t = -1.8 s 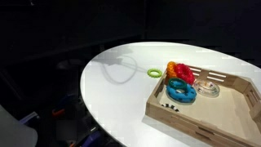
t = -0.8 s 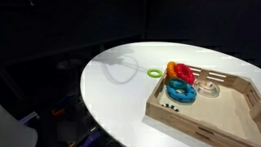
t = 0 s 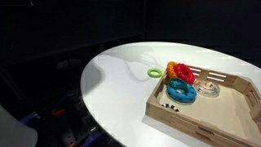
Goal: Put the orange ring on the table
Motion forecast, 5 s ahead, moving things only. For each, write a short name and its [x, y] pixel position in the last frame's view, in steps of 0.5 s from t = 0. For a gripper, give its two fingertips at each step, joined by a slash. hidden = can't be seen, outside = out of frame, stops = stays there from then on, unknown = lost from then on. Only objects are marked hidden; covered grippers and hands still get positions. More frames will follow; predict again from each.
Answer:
gripper: outside outside outside outside outside [166, 2]/[153, 2] [169, 26]/[157, 23] [171, 29]/[159, 26] [177, 40]/[164, 37] [181, 54]/[168, 50] [177, 63]/[165, 58]

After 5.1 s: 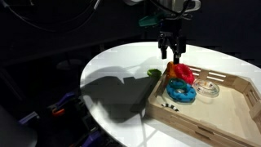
orange ring: [172, 71] [172, 71] [173, 71] [175, 70] [176, 64] [174, 50] [162, 50] [158, 56] [154, 62] [150, 67] [150, 67]
gripper: [176, 64]/[165, 59] [176, 66]/[166, 62] [175, 67]/[169, 64] [175, 66]/[173, 65] [177, 58]/[175, 58] [175, 44]/[174, 43] [163, 44]/[162, 43] [158, 52]/[157, 52] [160, 55]/[154, 52] [163, 51]/[152, 46] [163, 41]/[149, 38]

